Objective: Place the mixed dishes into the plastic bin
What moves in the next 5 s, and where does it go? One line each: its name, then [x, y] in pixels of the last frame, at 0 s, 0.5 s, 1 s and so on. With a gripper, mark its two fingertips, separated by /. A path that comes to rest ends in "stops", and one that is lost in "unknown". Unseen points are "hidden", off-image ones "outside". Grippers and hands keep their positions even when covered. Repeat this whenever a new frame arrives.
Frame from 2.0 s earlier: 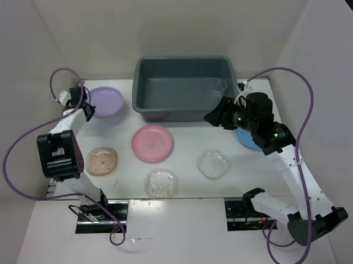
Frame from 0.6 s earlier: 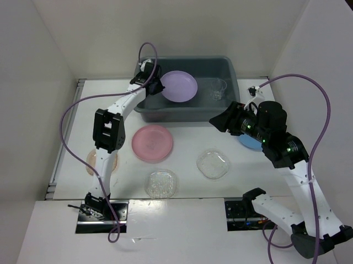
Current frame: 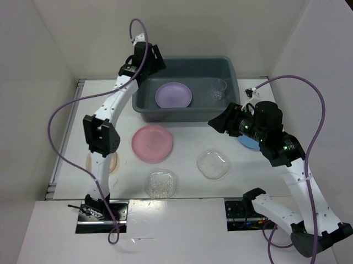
pink plate: [152, 143] [152, 143] [152, 143] [152, 143] [153, 143] [153, 143] [153, 143] [156, 149] [174, 142] [186, 101] [176, 79]
robot's left gripper: [150, 68]/[163, 62] [115, 104]/[129, 95] [120, 153]/[133, 145] [128, 154]/[139, 146] [134, 152]/[137, 150] [134, 154]/[136, 152] [135, 152]/[135, 152] [134, 153]/[134, 153] [157, 132]/[157, 132] [166, 98]/[166, 98] [158, 82]/[158, 82]
robot's right gripper: [209, 122]/[218, 124] [204, 122]/[213, 124] [203, 124]/[212, 125] [204, 124]/[213, 125] [204, 125]/[213, 126] [204, 125]/[213, 126] [204, 125]/[213, 126] [202, 125]/[211, 126] [202, 125]/[211, 126] [212, 117]/[225, 120] [217, 112]/[230, 117]

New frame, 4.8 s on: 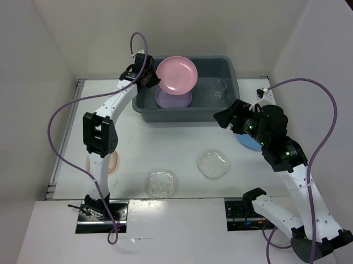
pink plate: [176, 75] [176, 87] [174, 94] stops
blue plate: [255, 132] [255, 132] [255, 132] [255, 132] [255, 132] [255, 132] [255, 132] [254, 132] [254, 132] [252, 133] [247, 138]
robot's left gripper: [159, 82]/[159, 82] [159, 92]/[159, 92] [154, 92]/[164, 87] [158, 74]/[170, 68] [161, 89]/[172, 85] [162, 89]/[173, 85] [162, 93]/[173, 89] stops
robot's right gripper: [215, 114]/[229, 118] [216, 112]/[230, 117] [216, 111]/[230, 117] [251, 114]/[260, 124] [255, 123]/[259, 127] [237, 134]/[244, 137] [231, 135]/[240, 137] [234, 135]/[243, 137] [235, 135]/[240, 136] [232, 135]/[237, 137] [227, 140]/[232, 142]

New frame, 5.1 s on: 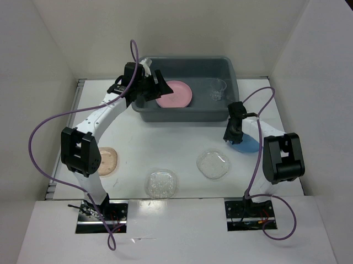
blue plate: [246, 139] [245, 146] [245, 151] [247, 155] [239, 123] [223, 95] [195, 85] [177, 91] [173, 94] stops
clear plastic dish: [213, 164] [208, 165] [202, 167] [199, 168] stops
robot's left gripper: [161, 96]/[173, 91] [161, 96]/[173, 91] [161, 96]/[172, 92] [161, 96]/[172, 92] [160, 95]/[172, 90] [148, 93]/[161, 87] [143, 97]/[156, 91] [143, 103]/[155, 97] [142, 103]/[155, 98] [129, 105]/[144, 101] [151, 146]/[166, 148]
robot's right gripper: [227, 141]/[232, 143] [226, 146]/[230, 147] [225, 148]/[227, 148] [229, 148]/[229, 148] [229, 112]/[229, 112] [201, 84]/[201, 84] [173, 79]/[173, 79] [159, 90]/[161, 90] [156, 74]/[168, 72] [188, 109]/[199, 108] [183, 156]/[192, 155]

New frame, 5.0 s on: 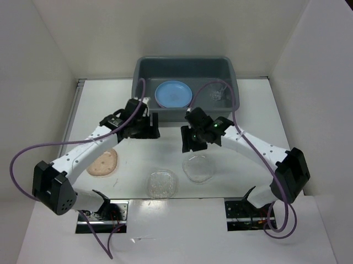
clear plastic dish: [199, 168] [199, 168] [199, 168] [200, 168] [208, 144] [185, 72] [174, 81] [173, 95] stops
robot's left gripper: [144, 135]/[159, 135] [157, 162]/[170, 166] [178, 160]/[186, 161] [188, 161]/[191, 161] [194, 146]/[194, 146] [166, 64]/[166, 64] [161, 90]/[161, 90] [154, 79]/[168, 75] [124, 71]/[143, 65] [122, 121]/[138, 114] [119, 116]/[135, 109]
robot's right gripper: [184, 151]/[193, 150] [186, 148]/[197, 148] [194, 140]/[205, 141] [201, 140]/[212, 142] [204, 135]/[215, 137] [230, 116]/[240, 120] [219, 116]/[231, 120] [197, 122]/[211, 125] [186, 162]/[197, 162] [180, 176]/[188, 175] [177, 176]/[183, 175]

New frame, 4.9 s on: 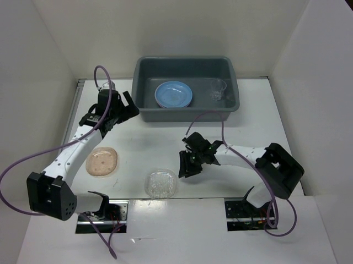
clear plastic dish: [161, 184] [160, 184] [160, 164] [163, 97] [162, 83] [171, 89] [175, 92] stops
translucent brown dish: [101, 161] [101, 161] [101, 161] [101, 161] [101, 161] [101, 161] [101, 161] [101, 161] [101, 161] [99, 164] [96, 156]
robot's left gripper: [121, 117]/[137, 109] [118, 118]/[134, 110] [115, 119]/[132, 111] [104, 120]/[120, 111] [97, 124]/[113, 115] [96, 125]/[113, 117] [93, 132]/[109, 123] [97, 145]/[113, 137] [103, 152]/[112, 147] [107, 153]/[109, 152] [107, 149]/[107, 149]
robot's right gripper: [179, 177]/[184, 176] [175, 176]/[179, 176] [175, 174]/[175, 174] [181, 95]/[181, 95] [177, 86]/[177, 86] [181, 84]/[187, 85] [187, 82]/[198, 84] [204, 108]/[217, 108] [208, 112]/[222, 112] [211, 111]/[225, 112] [211, 111]/[226, 111]

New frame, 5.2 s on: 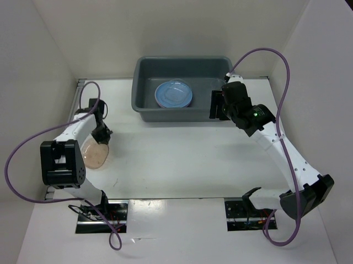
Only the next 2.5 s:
translucent brown dish: [95, 153] [129, 94] [162, 86] [170, 93] [174, 94] [175, 94]
robot's left gripper: [106, 143]/[106, 143] [130, 79]/[130, 79] [176, 79]/[176, 79] [179, 89]/[179, 89] [181, 86]/[194, 83] [152, 66]/[170, 60]
robot's right gripper: [211, 111]/[226, 111] [210, 111]/[224, 111] [214, 110]/[229, 110] [216, 114]/[231, 115] [213, 117]/[228, 118] [216, 117]/[232, 118]

